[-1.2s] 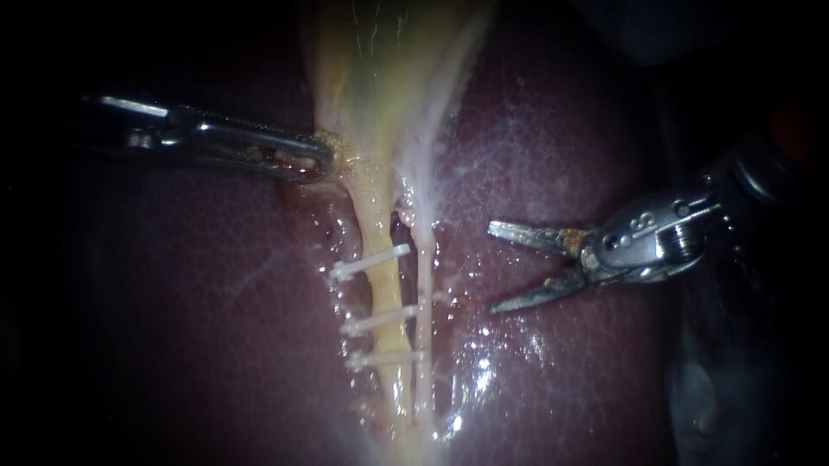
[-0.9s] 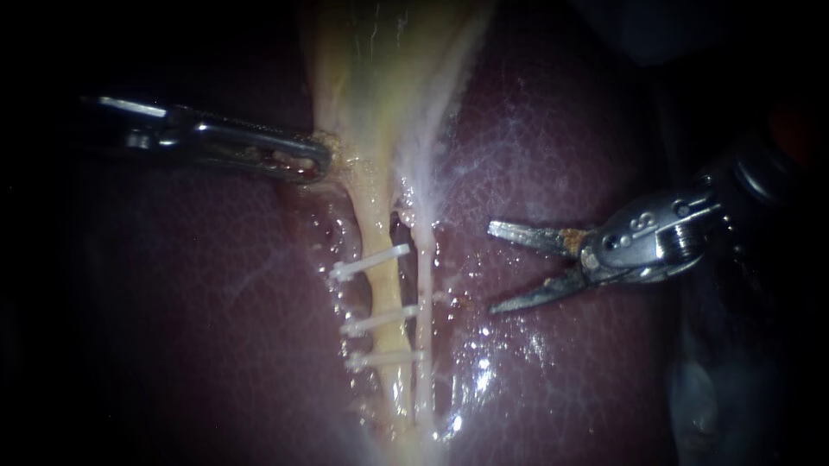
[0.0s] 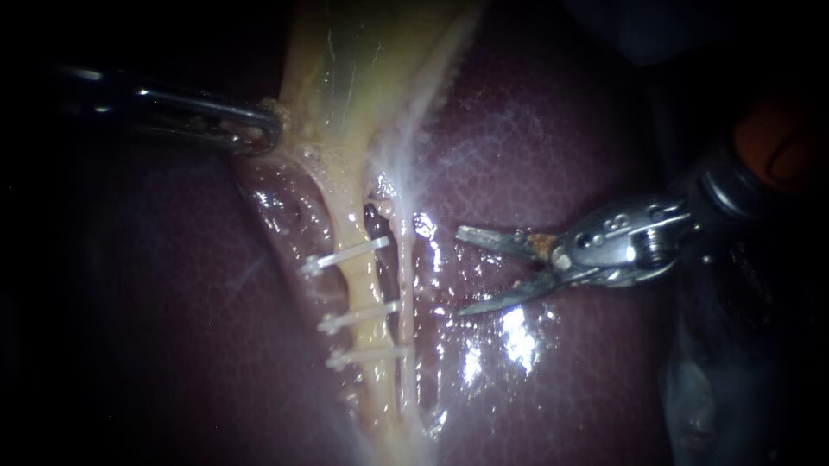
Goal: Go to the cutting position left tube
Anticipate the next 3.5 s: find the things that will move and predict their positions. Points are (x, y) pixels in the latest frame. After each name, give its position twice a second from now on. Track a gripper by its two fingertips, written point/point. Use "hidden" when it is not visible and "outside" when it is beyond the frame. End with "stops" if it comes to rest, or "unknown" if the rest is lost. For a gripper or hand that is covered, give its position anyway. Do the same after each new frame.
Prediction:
yellow tube with white clips: (364, 293) (365, 294) (365, 295) (365, 295) (361, 296) (350, 298) stops
left gripper: (280, 123)/(275, 142) (284, 128)/(277, 146) (286, 131)/(279, 149) (288, 133)/(281, 151) stops
right gripper: (457, 233)/(457, 312) (404, 264)/(403, 329) (391, 264)/(387, 313) (371, 271)/(371, 309) (347, 279)/(347, 312) (316, 291)/(316, 320) (286, 292)/(300, 324) (263, 290)/(290, 333)

